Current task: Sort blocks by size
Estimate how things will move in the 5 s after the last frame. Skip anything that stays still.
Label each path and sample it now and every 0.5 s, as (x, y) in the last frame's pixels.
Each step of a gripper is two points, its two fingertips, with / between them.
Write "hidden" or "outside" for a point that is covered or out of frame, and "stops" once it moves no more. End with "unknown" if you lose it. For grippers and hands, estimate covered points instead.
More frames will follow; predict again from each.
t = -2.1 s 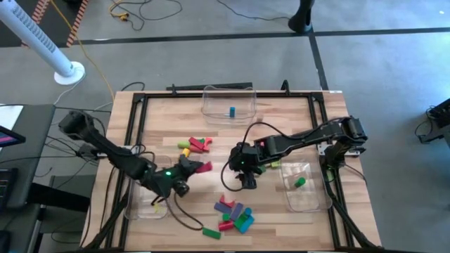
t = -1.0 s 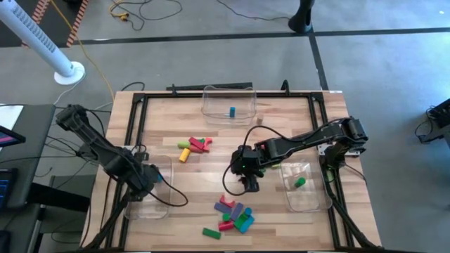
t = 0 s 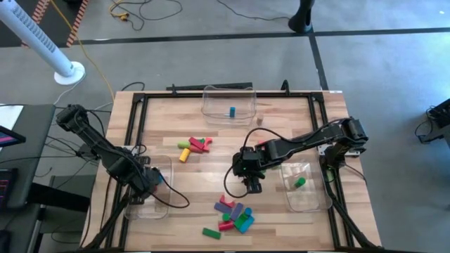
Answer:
thick red cylinder: (195, 149) (195, 149) (195, 149) (195, 149) (195, 149) (195, 149) (195, 149) (195, 149) (198, 149) (201, 152) (202, 157)
robot's left gripper: (148, 180)/(146, 190) (164, 165)/(161, 176) (173, 141)/(172, 151) (185, 145)/(183, 155) (192, 149)/(188, 158) (196, 139)/(193, 147) (196, 138)/(193, 146) (196, 136)/(193, 144) (197, 137)/(194, 144) (195, 140)/(194, 141) (191, 137)/(191, 139)
robot's right gripper: (242, 183)/(241, 171) (245, 184)/(243, 172) (247, 186)/(245, 174) (250, 195)/(247, 183) (250, 199)/(247, 187) stops

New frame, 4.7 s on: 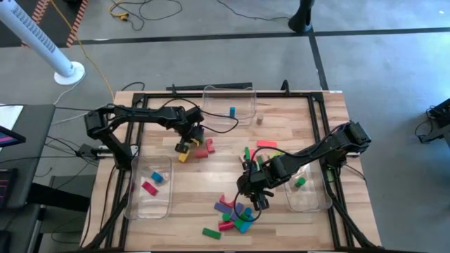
slim red block: (197, 140) (198, 133) (199, 131) (201, 131) (202, 132) (202, 132) (205, 145) (206, 159) (209, 159) (212, 159) (213, 158)
green block: (199, 139) (197, 139) (197, 139) hidden hidden hidden hidden (191, 135) stops
robot's left gripper: (194, 140)/(194, 140) (191, 134)/(190, 137) (198, 127)/(198, 133) (200, 130)/(200, 136) (199, 132)/(199, 134) (201, 131)/(201, 133) (203, 147)/(202, 150) (206, 158)/(205, 160) (208, 155)/(207, 158) (213, 159)/(212, 161) (213, 157)/(212, 159)
robot's right gripper: (247, 198)/(244, 185) (247, 198)/(244, 185) (248, 199)/(245, 186) (248, 199)/(245, 186) (248, 198)/(244, 185) (245, 191)/(242, 178) (235, 182)/(233, 169) (219, 167)/(220, 154) (211, 165)/(212, 152) (210, 162)/(211, 153) (212, 161)/(213, 154)

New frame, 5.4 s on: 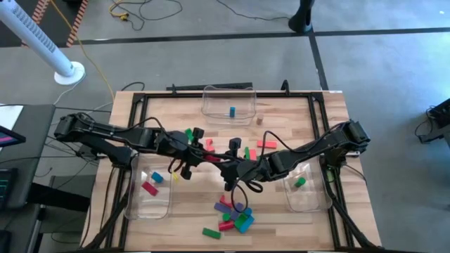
slim red block: (212, 158) (212, 157) (216, 148) (228, 112) (228, 96) (226, 96) (216, 110) stops
robot's left gripper: (213, 157)/(212, 160) (212, 157)/(212, 160) (203, 144)/(201, 154) (191, 144)/(190, 154) (195, 159)/(194, 169) (198, 162)/(197, 171) stops
robot's right gripper: (212, 161)/(213, 154) (213, 159)/(213, 154) (219, 151)/(220, 147) (233, 114)/(234, 110) (229, 97)/(230, 95) (226, 99)/(228, 96) (227, 101)/(231, 94) (226, 110)/(229, 102) (229, 127)/(231, 118) (240, 157)/(239, 146) (259, 192)/(256, 180)

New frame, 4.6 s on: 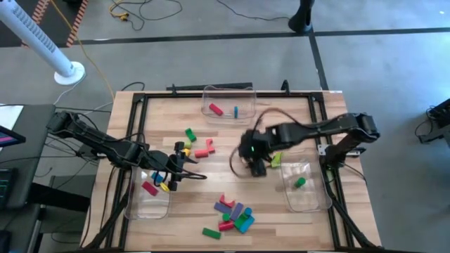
thick red cylinder: (201, 153) (201, 152) (201, 151) (202, 151) (202, 151) (208, 159) (210, 174) stops
robot's left gripper: (198, 164)/(196, 174) (198, 161)/(197, 170) (202, 148)/(202, 157) (202, 149)/(202, 157) (203, 153)/(203, 158) (212, 158)/(211, 163) (213, 173)/(210, 179) stops
robot's right gripper: (245, 165)/(244, 155) (259, 194)/(257, 182) (259, 194)/(257, 182) (258, 193)/(256, 181) (257, 192)/(255, 180) (253, 189)/(252, 177) (236, 196)/(233, 184) (225, 188)/(222, 176) (219, 186)/(216, 174) (216, 183)/(212, 171) (214, 181)/(211, 170)

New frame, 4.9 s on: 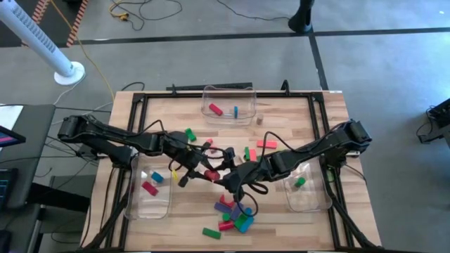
thick red cylinder: (212, 175) (212, 175) (216, 174) (246, 172) hidden hidden hidden hidden hidden hidden (296, 160)
robot's left gripper: (216, 175)/(213, 181) (216, 176)/(213, 181) (217, 172)/(210, 184) (212, 167)/(207, 180) (206, 170)/(200, 182) stops
robot's right gripper: (214, 182)/(211, 170) (213, 180)/(211, 171) (216, 180)/(215, 172) (243, 179)/(242, 170) (290, 170)/(293, 162) (309, 177)/(313, 170) (310, 179)/(315, 169) (309, 175)/(314, 165) (297, 167)/(302, 156) (284, 160)/(288, 149) (268, 154)/(271, 143)

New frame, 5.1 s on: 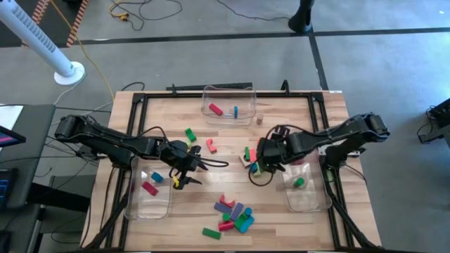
flat light red block: hidden (266, 144) (266, 144) (266, 144) (266, 144) (263, 145) (259, 145) (250, 149) (237, 158) (228, 162) (224, 164)
robot's left gripper: (207, 171)/(202, 183) (207, 171)/(201, 184) (207, 171)/(201, 183) (207, 170)/(202, 182) (207, 170)/(202, 182) (207, 170)/(202, 182) (208, 168)/(203, 181) (213, 155)/(210, 168) (218, 149)/(216, 161) (220, 152)/(217, 164) (220, 153)/(216, 164)
robot's right gripper: (266, 152)/(270, 141) (264, 146)/(268, 136) (267, 150)/(269, 140) (264, 147)/(267, 137) (264, 148)/(267, 139) (264, 151)/(266, 143) (259, 148)/(260, 142) (248, 152)/(249, 145) (235, 166)/(234, 158) (227, 169)/(225, 161) (224, 170)/(223, 162)

